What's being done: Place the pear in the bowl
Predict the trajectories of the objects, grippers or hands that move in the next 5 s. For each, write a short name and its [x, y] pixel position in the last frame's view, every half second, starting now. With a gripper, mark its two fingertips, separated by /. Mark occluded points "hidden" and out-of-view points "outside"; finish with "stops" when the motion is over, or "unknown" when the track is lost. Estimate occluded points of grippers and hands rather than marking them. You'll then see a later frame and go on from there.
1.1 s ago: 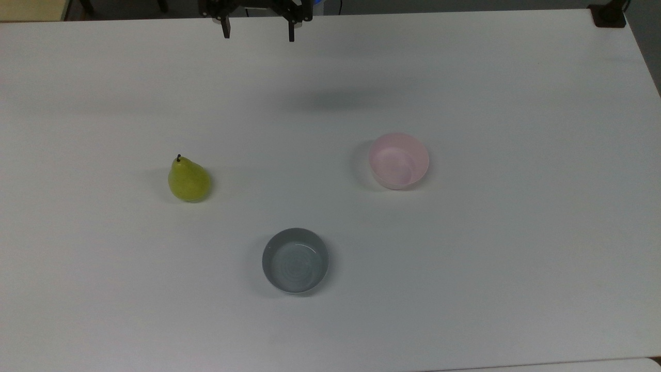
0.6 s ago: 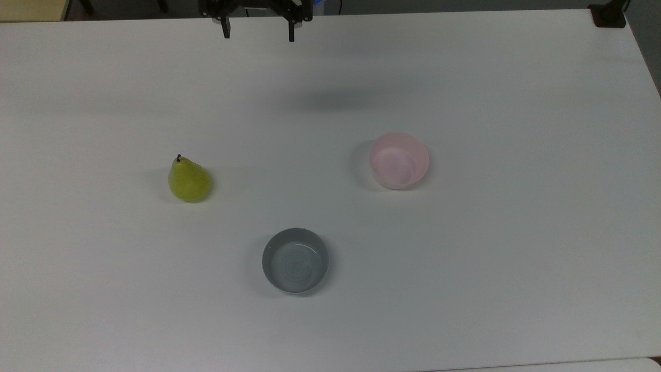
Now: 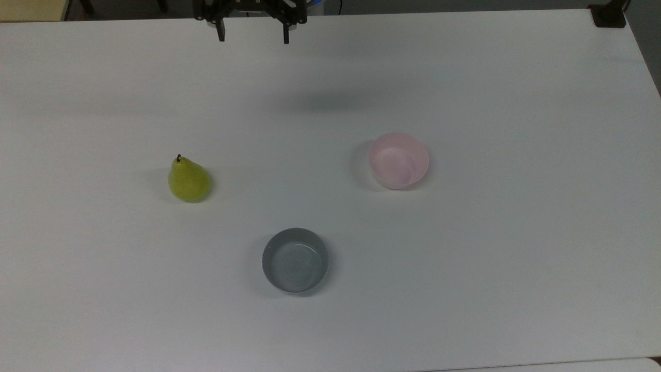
green pear: [189, 180] [189, 180] [189, 180] [189, 180] [189, 180] [188, 179] [187, 178] [186, 168] [173, 138] [232, 129] [314, 128]
black two-finger gripper: [222, 41]/[286, 43] [173, 66]/[238, 68] [152, 122]/[213, 123] [154, 166]/[210, 167] [157, 170]/[210, 176] [160, 174]/[206, 184] [164, 175]/[205, 184] [164, 167]/[205, 176] [149, 135]/[194, 145] [208, 128]/[255, 133] [291, 130]/[338, 130]

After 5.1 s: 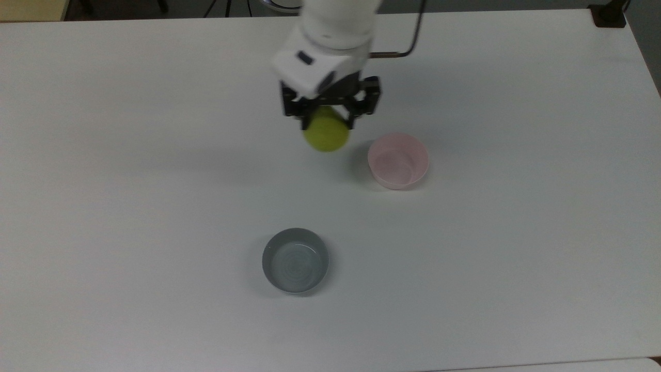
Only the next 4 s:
green pear: [326, 128] [385, 127] [409, 137] [406, 152] [403, 160] stops
black two-finger gripper: [304, 130]/[350, 129] [364, 129]/[407, 126] [390, 140]/[431, 136] [388, 155]/[427, 151] [383, 161]/[425, 156] [381, 162]/[426, 157] [377, 149]/[427, 145] [342, 97]/[400, 94] [288, 60]/[351, 58]

